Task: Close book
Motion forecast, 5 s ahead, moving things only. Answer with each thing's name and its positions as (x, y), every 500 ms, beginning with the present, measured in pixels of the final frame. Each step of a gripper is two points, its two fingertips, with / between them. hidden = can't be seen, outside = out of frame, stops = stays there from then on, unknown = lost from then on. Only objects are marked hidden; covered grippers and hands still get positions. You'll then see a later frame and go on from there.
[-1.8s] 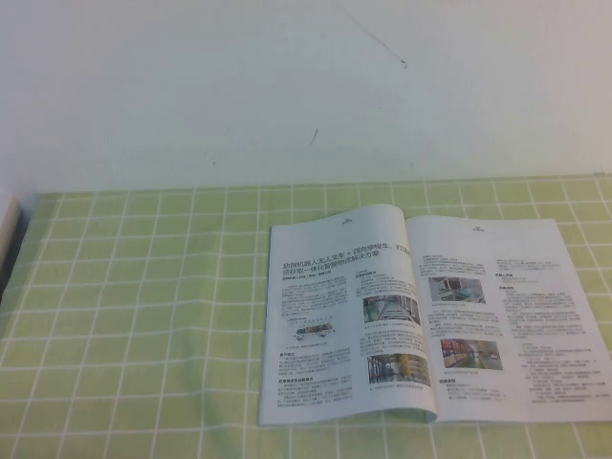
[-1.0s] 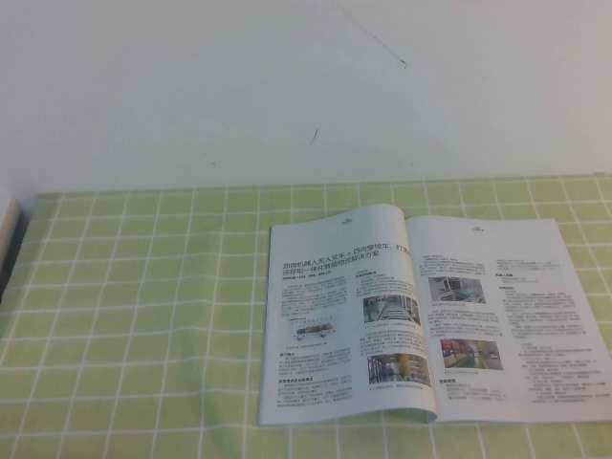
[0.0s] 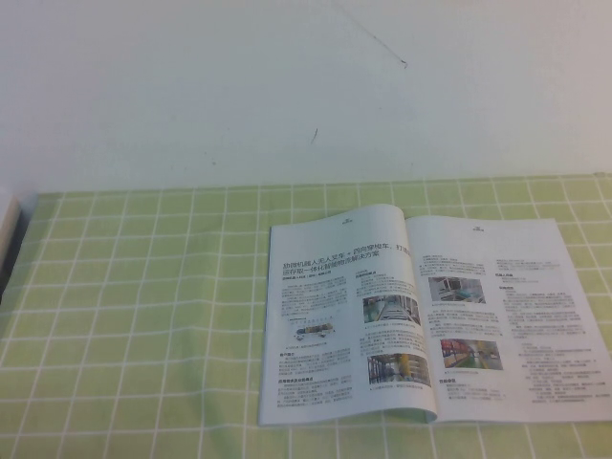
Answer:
white magazine: (432, 318) (432, 318) (432, 318) (432, 318) (432, 318) (431, 317) (430, 317) (430, 317) (430, 317) (442, 315) (457, 314)
left gripper: outside outside outside (11, 273)/(9, 257) (231, 265)/(233, 248) (291, 290)/(293, 274) (283, 309)/(286, 295) (291, 316)/(294, 301) (294, 309)/(297, 295) (323, 315)/(327, 301) (360, 315)/(363, 301)
right gripper: outside outside outside outside (523, 289)/(529, 303) (489, 337)/(494, 350) stops

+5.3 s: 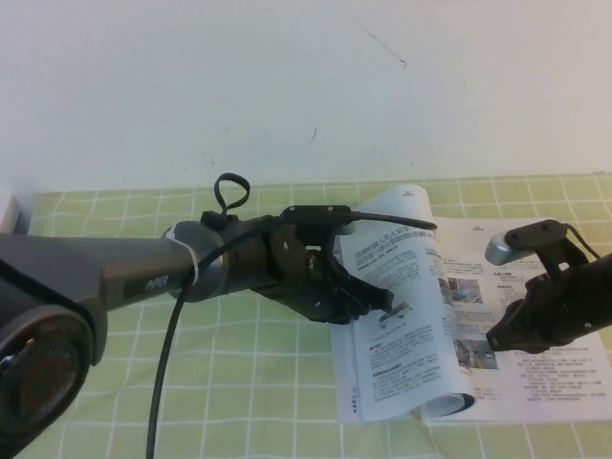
white magazine: (469, 313) (504, 313) (511, 314) (514, 317) stops
left gripper: (389, 309)/(392, 295) (447, 293)/(448, 278) (457, 277)/(460, 263) (416, 223)/(424, 209) (319, 178)/(323, 165) (218, 234)/(210, 225) (189, 251)/(177, 241) (179, 256)/(167, 247) outside outside outside
right gripper: (488, 336)/(493, 349) (491, 331)/(497, 345) (524, 261)/(530, 274) outside outside outside outside outside outside outside outside

